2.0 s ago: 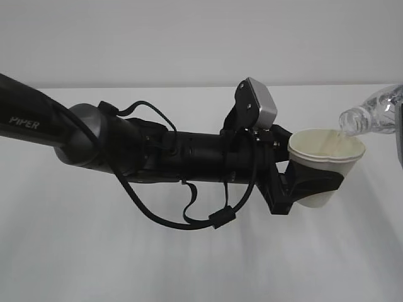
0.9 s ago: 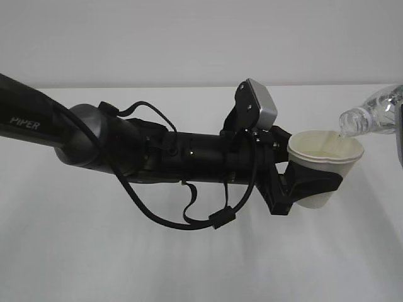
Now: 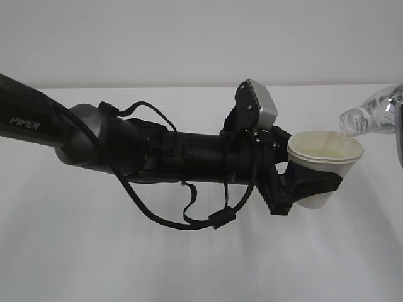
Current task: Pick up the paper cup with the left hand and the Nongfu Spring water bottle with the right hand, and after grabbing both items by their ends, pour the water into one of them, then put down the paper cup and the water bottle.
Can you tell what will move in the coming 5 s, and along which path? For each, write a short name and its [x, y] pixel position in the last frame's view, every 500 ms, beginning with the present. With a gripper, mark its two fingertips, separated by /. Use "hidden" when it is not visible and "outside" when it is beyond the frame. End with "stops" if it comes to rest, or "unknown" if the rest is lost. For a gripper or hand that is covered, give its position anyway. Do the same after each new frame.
clear plastic water bottle: [388, 111] [388, 111] [388, 111] [388, 111] [388, 111] [387, 107] [387, 113] [388, 110] [390, 100] [393, 92] [396, 89]
robot's right gripper: outside outside outside outside outside outside outside outside outside [400, 124]/outside [394, 123]/outside

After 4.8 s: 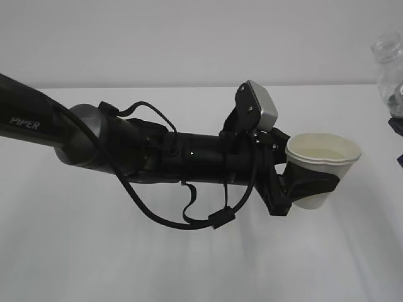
white paper cup: [320, 169] [316, 166] [282, 140] [229, 107] [180, 104] [146, 115] [116, 135] [104, 130] [99, 129] [97, 130] [97, 131]
robot's left gripper: [323, 158]/[338, 180] [320, 156]/[335, 178] [285, 131]/[299, 148] [231, 99]/[244, 110] [180, 96]/[191, 105] [145, 108]/[157, 116] [114, 128]/[129, 134] [99, 121]/[115, 125] [96, 122]/[112, 126] [94, 124]/[110, 127] [94, 126]/[111, 129]
robot's right gripper: [395, 123]/outside [388, 123]/outside [385, 123]/outside stops

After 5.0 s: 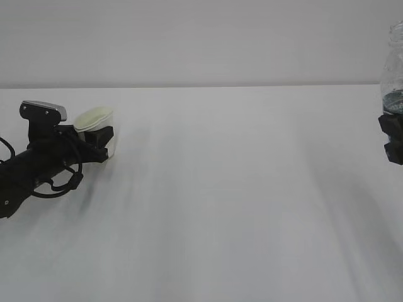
white paper cup: [97, 131] [96, 133] [98, 133] [101, 135] [104, 137] stops
clear plastic water bottle: [395, 92] [395, 92] [395, 92] [395, 92] [396, 92] [396, 92] [396, 92] [397, 95] [398, 100] [399, 104] [399, 105]
robot's left gripper: [94, 126]/[111, 129] [92, 127]/[114, 132] [90, 124]/[116, 130] [94, 126]/[120, 133] [90, 134]/[116, 141] [84, 130]/[112, 137] [80, 134]/[107, 141] [61, 123]/[90, 129] [33, 99]/[65, 106] outside/[29, 106] outside/[17, 101]
robot's right gripper: [384, 123]/outside [384, 123]/outside [384, 123]/outside [384, 123]/outside [384, 122]/outside [384, 122]/outside [384, 122]/outside [384, 122]/outside [384, 121]/outside [389, 117]/outside [389, 116]/outside

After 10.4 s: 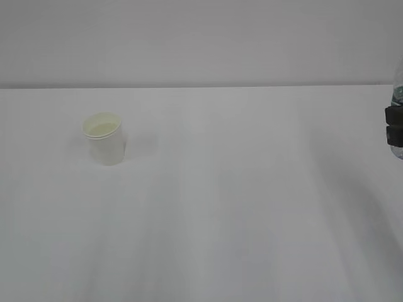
clear plastic water bottle: [400, 106] [400, 106] [401, 104] [400, 100] [397, 97] [394, 94] [388, 91] [384, 84] [383, 78] [386, 81] [386, 78]
robot's right gripper: [389, 116]/outside [389, 116]/outside [392, 113]/outside [392, 105]/outside [389, 108]/outside [375, 113]/[402, 103] [362, 112]/[389, 103] [355, 106]/[382, 97] [357, 93]/[384, 86] [365, 91]/[393, 85] [363, 91]/[391, 86]

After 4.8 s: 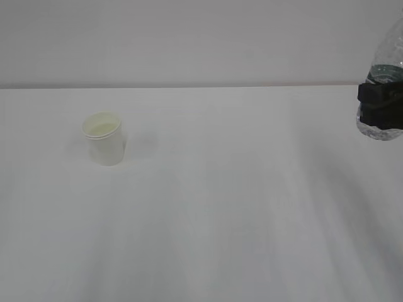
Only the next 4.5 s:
clear plastic water bottle: [388, 78] [383, 78] [383, 75] [382, 76] [378, 79] [369, 91] [357, 108] [350, 120] [345, 127] [340, 134]
robot's right gripper: [365, 92]/[393, 87] [358, 94]/[386, 89] [359, 91]/[386, 86] [356, 95]/[384, 90] [355, 92]/[382, 87] [344, 105]/[370, 100] [333, 122]/[357, 118] [327, 131]/[351, 129] [322, 139]/[344, 138] [317, 146]/[339, 145]

